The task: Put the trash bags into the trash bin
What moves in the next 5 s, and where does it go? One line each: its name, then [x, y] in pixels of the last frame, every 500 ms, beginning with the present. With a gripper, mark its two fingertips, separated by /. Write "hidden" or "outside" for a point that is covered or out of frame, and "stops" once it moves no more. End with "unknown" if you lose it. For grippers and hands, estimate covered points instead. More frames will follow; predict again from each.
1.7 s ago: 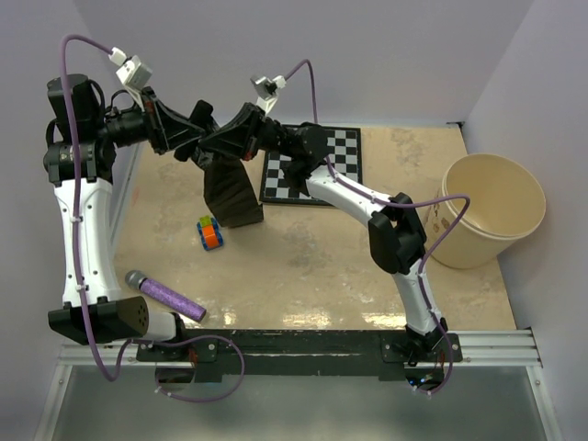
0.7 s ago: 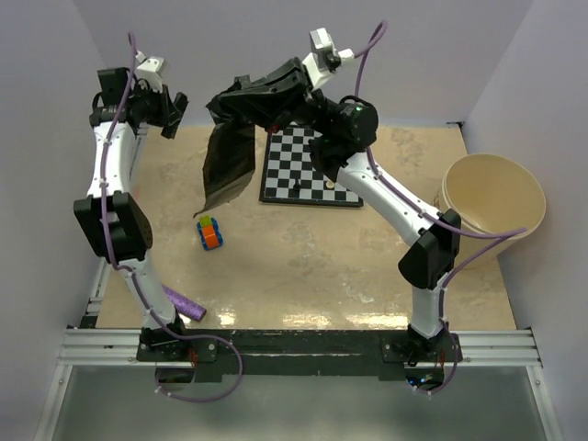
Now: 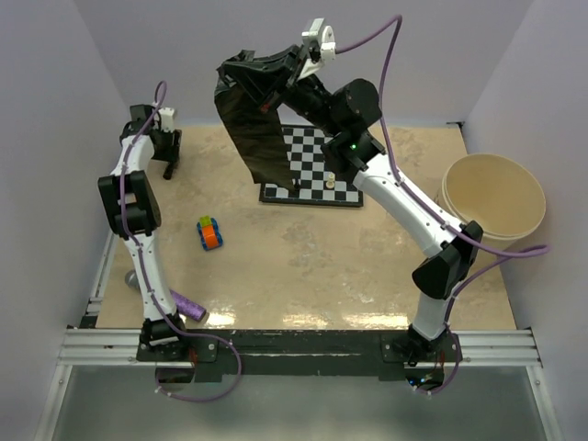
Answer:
unrolled black trash bag: [254, 126] [259, 113] [263, 103] [285, 101] [286, 93] [288, 92] [288, 96] [295, 152] [292, 196] [295, 190] [296, 187]
robot's left gripper: [161, 157]/[178, 159] [163, 88]/[193, 109] [252, 162]/[265, 186] [280, 186]/[280, 186] [266, 176]/[278, 193] [272, 154]/[285, 171] [286, 166]/[288, 170] [289, 201]/[289, 201] [286, 213]/[286, 213] [279, 201]/[279, 201] [282, 189]/[282, 189]
robot's right gripper: [226, 62]/[226, 62] [235, 33]/[235, 33] [243, 20]/[243, 20] [276, 2]/[277, 2] [271, 20]/[271, 20] [277, 7]/[277, 7] [278, 4]/[278, 4] [305, 62]/[325, 58] [336, 65]/[367, 55] [290, 188]/[299, 152] [292, 217]/[292, 182]

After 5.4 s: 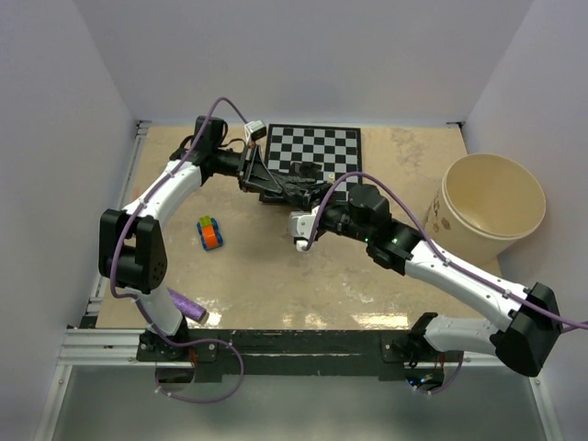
robot's left gripper: [282, 190]/[282, 190] [280, 188]/[280, 188] [237, 136]/[243, 154] [248, 167]/[251, 195] [264, 180]/[264, 180] [268, 177]/[268, 177] [284, 178]/[284, 178] [293, 174]/[293, 174] [285, 163]/[285, 163] [287, 155]/[287, 155] [289, 154]/[289, 154]
robot's right gripper: [293, 210]/[295, 187] [292, 194]/[292, 194] [277, 175]/[277, 175] [275, 181]/[275, 181] [276, 180]/[276, 180] [284, 186]/[285, 180] [281, 184]/[281, 184] [284, 168]/[284, 168] [284, 167]/[284, 167] [280, 174]/[280, 174] [278, 177]/[278, 177]

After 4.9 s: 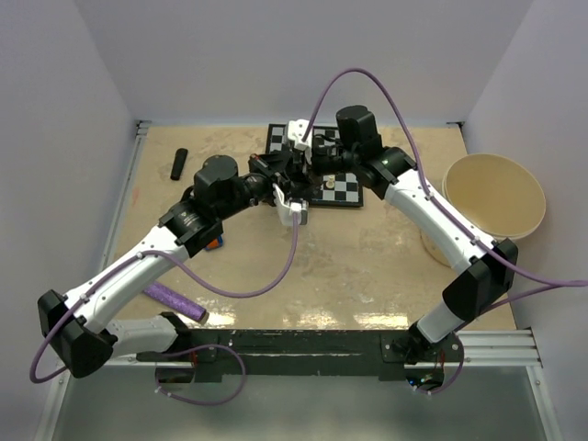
robot's left gripper: [291, 154]/[291, 154] [284, 155]/[284, 155] [280, 162]/[280, 162] [282, 150]/[282, 150] [278, 149]/[278, 149] [276, 151]/[276, 151] [269, 147]/[269, 147] [267, 149]/[267, 149] [272, 152]/[272, 152] [272, 151]/[272, 151] [212, 106]/[233, 124]
robot's right gripper: [279, 176]/[279, 176] [281, 167]/[281, 167] [282, 157]/[282, 156] [277, 171]/[277, 171] [281, 171]/[281, 171] [279, 160]/[279, 160] [297, 154]/[299, 140] [300, 155]/[303, 134] [283, 161]/[283, 139] [276, 159]/[276, 154] [284, 148]/[284, 147]

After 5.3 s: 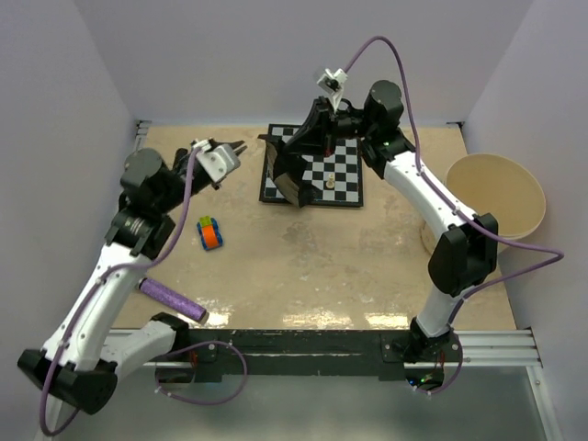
unrolled black trash bag: [288, 174] [289, 177] [290, 181] [290, 183] [289, 185] [277, 214] [270, 231] stops
robot's left gripper: [244, 143]/[246, 145] [269, 155]/[271, 160] [273, 152]/[276, 159] [277, 158]/[277, 158] [277, 159]/[277, 159] [275, 157]/[275, 157] [265, 226]/[266, 238] [278, 260]/[271, 280] [284, 270]/[283, 271] [282, 238]/[282, 242] [292, 243]/[286, 258]
robot's right gripper: [281, 151]/[281, 151] [277, 158]/[277, 158] [276, 159]/[276, 159] [278, 153]/[277, 146] [278, 153]/[278, 143] [284, 148]/[286, 138] [309, 208]/[313, 199] [316, 201]/[321, 191] [326, 195]/[333, 184] [326, 195]/[333, 185] [326, 200]/[332, 189]

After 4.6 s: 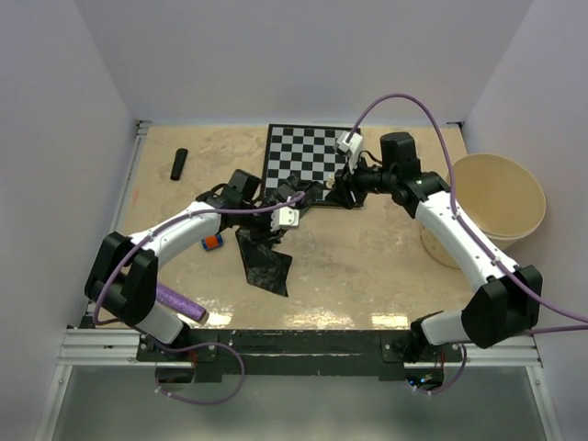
unrolled black trash bag: [270, 231] [270, 231] [272, 228] [293, 204] [294, 193] [292, 188] [295, 186] stops
robot's left gripper: [282, 231]/[281, 243] [290, 249]/[284, 262] [287, 257]/[287, 257] [298, 184]/[298, 184] [294, 164]/[294, 164] [294, 155]/[294, 155] [293, 151]/[293, 151] [273, 142]/[277, 150] [275, 166]/[276, 169] [285, 164]/[287, 176] [291, 168]/[291, 168]
robot's right gripper: [326, 197]/[333, 186] [326, 199]/[333, 189] [331, 197]/[338, 187] [319, 191]/[322, 176] [295, 190]/[293, 173] [290, 178]/[292, 164] [286, 165]/[286, 160] [287, 168]/[287, 168] [285, 169]/[285, 169] [284, 167]/[284, 167] [288, 170]/[288, 170]

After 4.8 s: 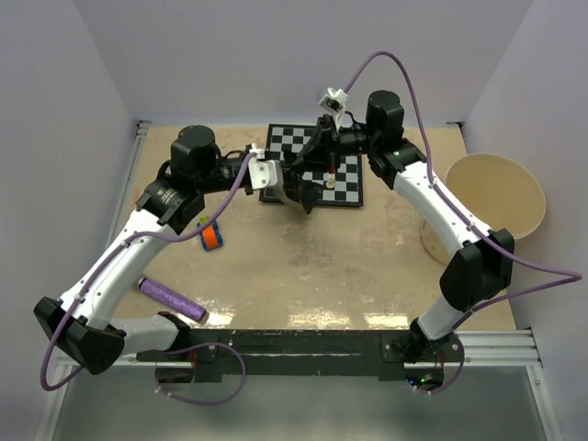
robot's left gripper: [291, 166]/[291, 167] [279, 172]/[279, 172] [275, 171]/[276, 173] [251, 172]/[252, 175] [287, 165]/[289, 176] [293, 170]/[293, 174] [292, 170]/[292, 170] [284, 165]/[284, 165] [283, 160]/[286, 172] [298, 157]/[301, 171] [302, 160]/[302, 160]
robot's right gripper: [287, 168]/[287, 168] [297, 166]/[297, 166] [299, 168]/[299, 167] [301, 167]/[301, 167] [289, 179]/[289, 178] [290, 178]/[289, 175] [294, 169]/[294, 169] [303, 162]/[303, 161] stops

